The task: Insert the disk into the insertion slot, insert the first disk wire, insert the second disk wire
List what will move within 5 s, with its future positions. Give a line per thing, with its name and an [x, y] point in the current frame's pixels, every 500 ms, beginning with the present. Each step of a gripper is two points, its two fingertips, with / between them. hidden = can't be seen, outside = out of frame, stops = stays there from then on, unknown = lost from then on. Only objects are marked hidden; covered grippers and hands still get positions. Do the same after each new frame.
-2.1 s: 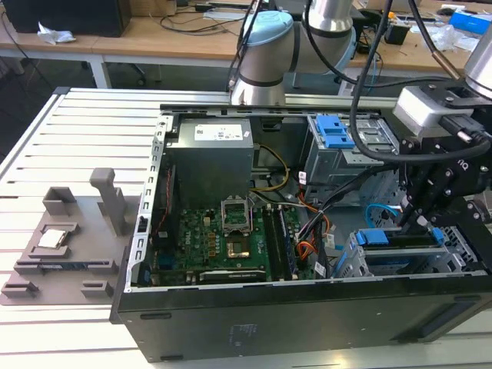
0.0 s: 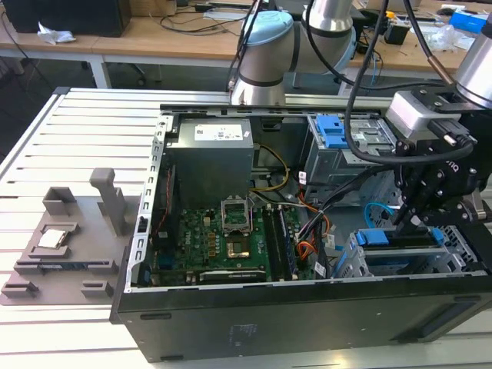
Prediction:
gripper: [402, 223]/[405, 226] [401, 223]/[404, 227] [403, 223]/[406, 226] [403, 223]/[406, 227] [402, 225]/[405, 229] [402, 226]/[404, 229] [401, 222]/[407, 231] [406, 214]/[413, 222] [407, 216]/[408, 217] [406, 219]/[406, 220] [404, 221]/[405, 221]

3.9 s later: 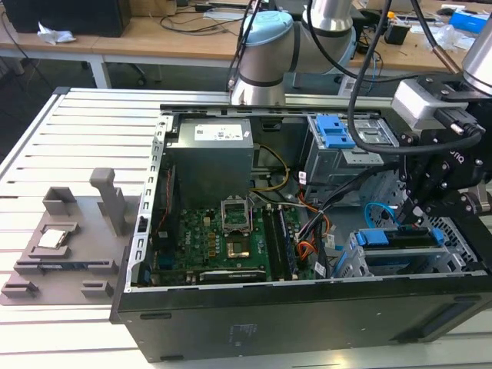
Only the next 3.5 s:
gripper: [408, 216]/[408, 217] [406, 219]/[407, 219] [405, 221]/[405, 221] [404, 222]/[405, 222] [403, 223]/[404, 223] [404, 220]/[404, 220] [413, 208]/[414, 208] [417, 202]/[418, 202]

